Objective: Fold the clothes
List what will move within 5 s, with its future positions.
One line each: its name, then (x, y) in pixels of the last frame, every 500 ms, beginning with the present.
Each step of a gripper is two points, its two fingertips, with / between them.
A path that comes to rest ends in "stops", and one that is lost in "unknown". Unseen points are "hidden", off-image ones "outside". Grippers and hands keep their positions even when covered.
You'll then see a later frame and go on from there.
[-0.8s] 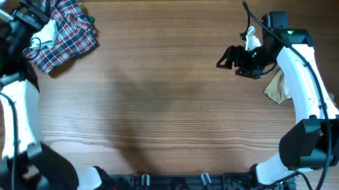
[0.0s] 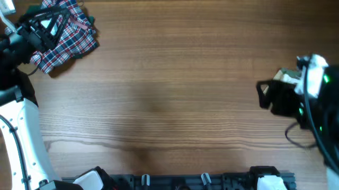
robot's left gripper: (59, 8)/(68, 12) (59, 8)/(68, 12) (59, 8)/(68, 12) (59, 8)/(68, 12) (59, 8)/(68, 12) (59, 8)/(68, 12) (59, 8)/(68, 12) (59, 8)/(68, 12) (59, 8)/(68, 12) (97, 25)/(110, 17) (102, 58)/(129, 48)
robot's right gripper: (259, 85)/(285, 90) (261, 99)/(294, 107) (260, 100)/(293, 108) (258, 88)/(292, 90) (239, 93)/(268, 89) (241, 96)/(271, 91) (238, 99)/(267, 95) stops

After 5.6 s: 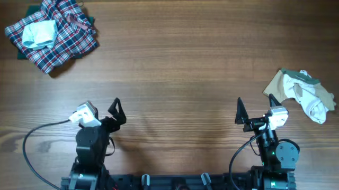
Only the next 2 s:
robot's left gripper: (96, 108)/(117, 100) (95, 105)/(119, 101) (87, 103)/(112, 99) stops

